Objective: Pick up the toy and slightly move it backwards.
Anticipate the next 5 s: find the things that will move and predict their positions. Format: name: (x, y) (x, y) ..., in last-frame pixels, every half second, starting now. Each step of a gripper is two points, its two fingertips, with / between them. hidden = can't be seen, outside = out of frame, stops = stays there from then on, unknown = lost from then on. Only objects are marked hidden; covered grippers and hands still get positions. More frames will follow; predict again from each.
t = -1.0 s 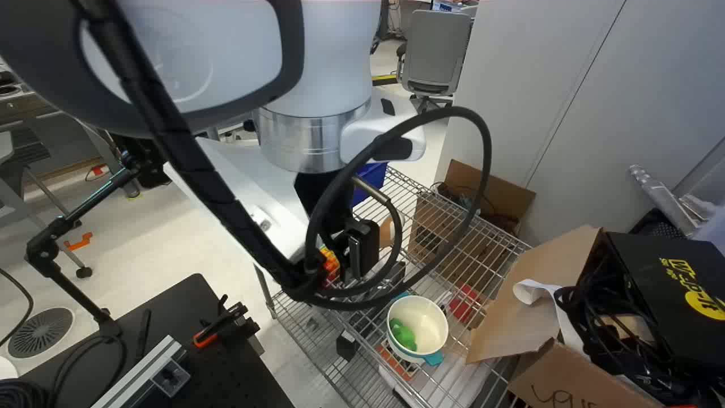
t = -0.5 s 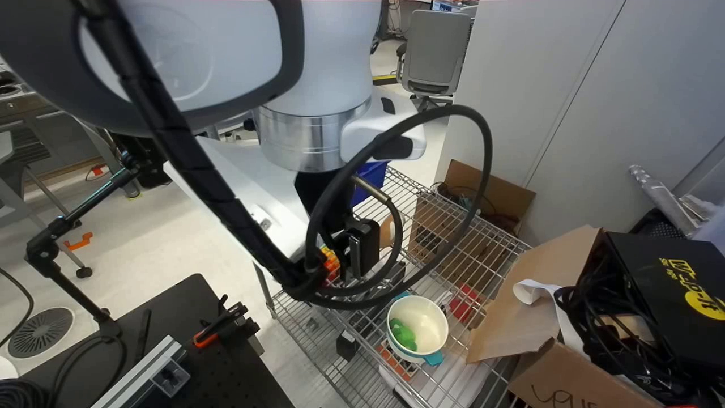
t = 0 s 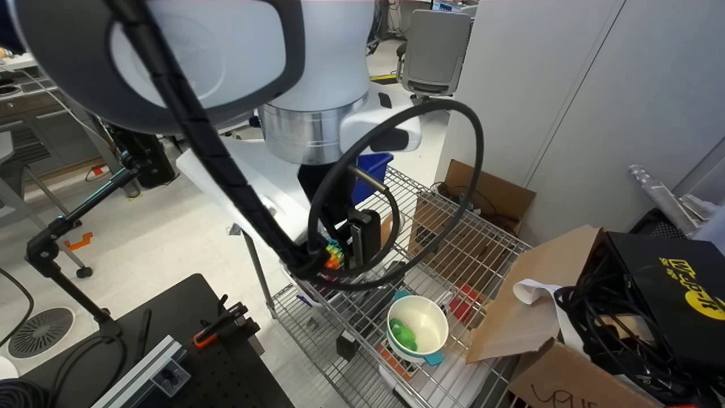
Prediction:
tan plush toy: (386, 232) (386, 232) (386, 232) (386, 232) (386, 232) (387, 232) (388, 231) (394, 221) (409, 212) (411, 224) (397, 250)
gripper: (351, 266)/(304, 230) (367, 222)/(334, 199) (397, 228)/(372, 205) (404, 241)/(382, 221) (401, 247)/(380, 227) (414, 242)/(393, 224) (404, 242)/(384, 225) (393, 241)/(383, 233) (403, 239)/(402, 238) (404, 247)/(402, 247) (403, 273)/(402, 272)

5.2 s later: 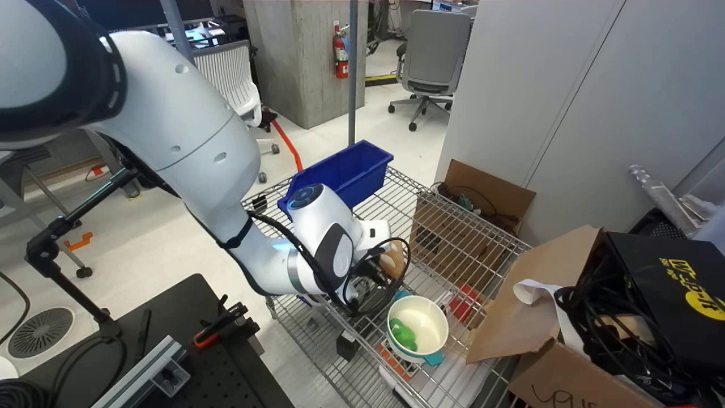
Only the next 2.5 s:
tan plush toy: (390, 262) (374, 253) (358, 245) (354, 249) (362, 252) (366, 247)
gripper: (390, 285)/(388, 284) (347, 313)/(346, 312) (340, 280)/(339, 279) (348, 271)/(346, 271) (355, 277)/(351, 275) (362, 279)/(344, 271)

